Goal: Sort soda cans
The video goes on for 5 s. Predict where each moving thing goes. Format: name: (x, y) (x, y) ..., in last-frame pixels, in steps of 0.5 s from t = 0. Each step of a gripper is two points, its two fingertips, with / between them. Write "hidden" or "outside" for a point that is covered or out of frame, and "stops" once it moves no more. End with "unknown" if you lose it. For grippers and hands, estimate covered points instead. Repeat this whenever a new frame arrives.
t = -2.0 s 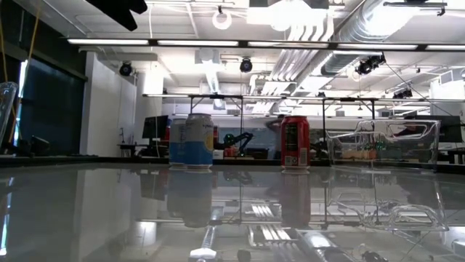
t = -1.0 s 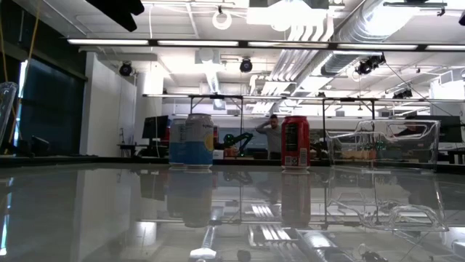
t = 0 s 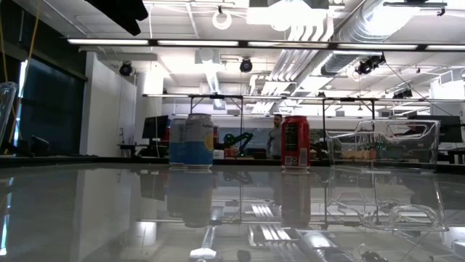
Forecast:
red soda can: (295, 143) (295, 143) (295, 143) (295, 143) (295, 143) (295, 143) (295, 143) (298, 128) (303, 102) hidden hidden
robot's left gripper: (139, 33)/(144, 19) (138, 34)/(143, 19) (150, 26)/(155, 5) (150, 30)/(159, 8) (161, 49)/(184, 33) (173, 64)/(194, 57) (174, 64)/(193, 58) (173, 65)/(195, 57) (172, 65)/(195, 57) (175, 63)/(194, 57) (176, 59)/(189, 56)
robot's right gripper: outside outside outside (274, 42)/(277, 53) (300, 89)/(297, 95) (300, 110)/(293, 113) (294, 122)/(288, 124) (294, 134)/(289, 137) (301, 106)/(297, 111) outside/(359, 0) outside

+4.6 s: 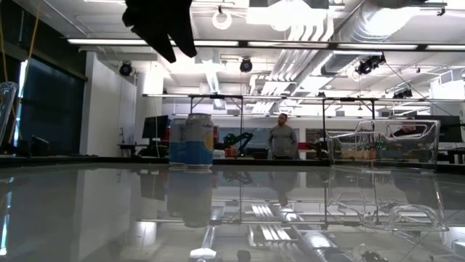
robot's left gripper: (175, 62)/(193, 57) (177, 59)/(189, 56) (177, 59)/(188, 56) (178, 59)/(187, 57) (178, 59)/(187, 57) (178, 59)/(187, 57) (178, 59)/(187, 57) (178, 59)/(187, 57) (214, 16)/outside (235, 15)/outside (206, 55)/(218, 47)
robot's right gripper: outside outside outside outside outside outside outside outside outside outside (361, 0)/(358, 18)

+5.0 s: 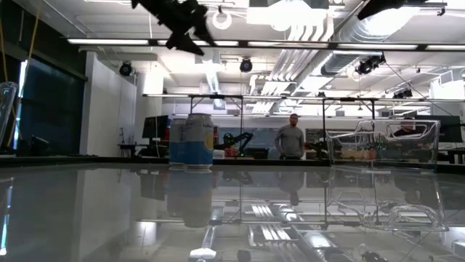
blue and white soda can: (181, 143) (181, 143) (181, 143) (181, 143) (217, 101) (254, 59) (278, 53) (285, 100) (289, 138) stops
robot's left gripper: (206, 55)/(218, 47) (167, 111)/(166, 108) (183, 121)/(178, 122) (184, 130)/(179, 131) (186, 131)/(183, 132) (217, 66)/(221, 64) (285, 51)/(291, 40) (287, 116)/(297, 113) (287, 118)/(299, 115) (276, 87)/(287, 76) (219, 50)/(231, 41)
robot's right gripper: (361, 0)/(358, 18) (330, 9)/(333, 24) (325, 11)/(331, 28) (325, 11)/(331, 28) (325, 9)/(332, 27) outside outside outside/(366, 6) outside/(364, 9) (349, 22)/(344, 41) (287, 43)/(281, 62)

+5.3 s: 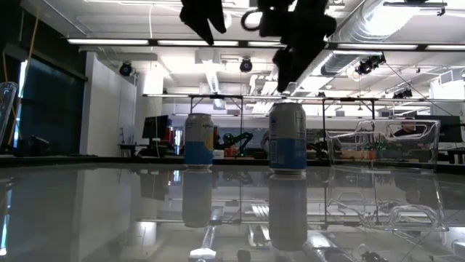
blue and white soda can: (288, 139) (288, 139) (288, 139) (288, 139) (288, 139) (288, 139) (288, 139) (316, 110) (337, 81) (323, 83) (316, 72)
robot's left gripper: (214, 46)/(224, 35) (205, 44)/(214, 34) (204, 41)/(213, 33) (201, 42)/(210, 36) (202, 41)/(211, 36) (202, 41)/(211, 36) (202, 41)/(211, 36) (203, 41)/(212, 36) (229, 29)/(246, 18) (239, 19)/(256, 7) (234, 39)/(251, 34)
robot's right gripper: (290, 80)/(279, 90) (287, 103)/(277, 109) (285, 119)/(274, 124) (288, 128)/(280, 133) (282, 117)/(278, 123) (281, 124)/(274, 129) (285, 132)/(278, 135) (304, 100)/(301, 107) (344, 73)/(346, 76) (317, 79)/(320, 83) (313, 69)/(310, 74)

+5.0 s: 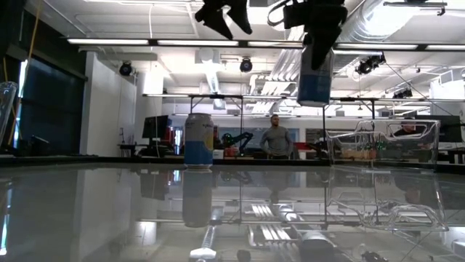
blue and white soda can: (316, 72) (350, 60) (382, 84) (409, 108) (415, 130) (417, 140) stops
robot's left gripper: (234, 39)/(251, 34) (217, 48)/(231, 48) (218, 38)/(231, 25) (216, 32)/(228, 10) (216, 31)/(228, 10) (215, 32)/(227, 13) (215, 33)/(227, 13) (215, 33)/(227, 13) (202, 53)/(215, 34) (184, 108)/(197, 98) (189, 132)/(200, 129)
robot's right gripper: (313, 69)/(310, 74) (346, 54)/(339, 62) (389, 71)/(397, 73) (399, 107)/(408, 105) (403, 130)/(413, 127) (404, 137)/(415, 135) (400, 135)/(414, 132) (384, 117)/(398, 115) (321, 71)/(337, 80) (314, 61)/(328, 74) (318, 64)/(330, 76)

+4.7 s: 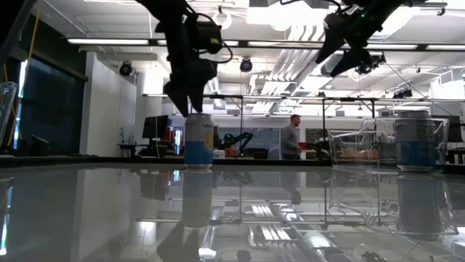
blue and white soda can: (199, 141) (200, 141) (218, 122) (286, 80) (324, 105) (315, 128) (317, 132) (324, 129) (324, 129) (313, 134) (317, 136)
robot's left gripper: (186, 118)/(198, 114) (191, 138)/(202, 137) (210, 121)/(218, 117) (280, 68)/(302, 46) (317, 98)/(346, 82) (297, 122)/(324, 114) (296, 132)/(325, 124) (308, 129)/(339, 116) (307, 129)/(338, 116) (295, 134)/(322, 125) (282, 124)/(310, 110)
robot's right gripper: (316, 63)/(329, 75) (319, 63)/(331, 75) (349, 30)/(361, 47) (404, 8)/(414, 32) outside/(434, 24) (418, 3)/(434, 26) (420, 1)/(432, 25) outside/(429, 23) outside/(428, 23) outside/(428, 23) outside/(423, 16)

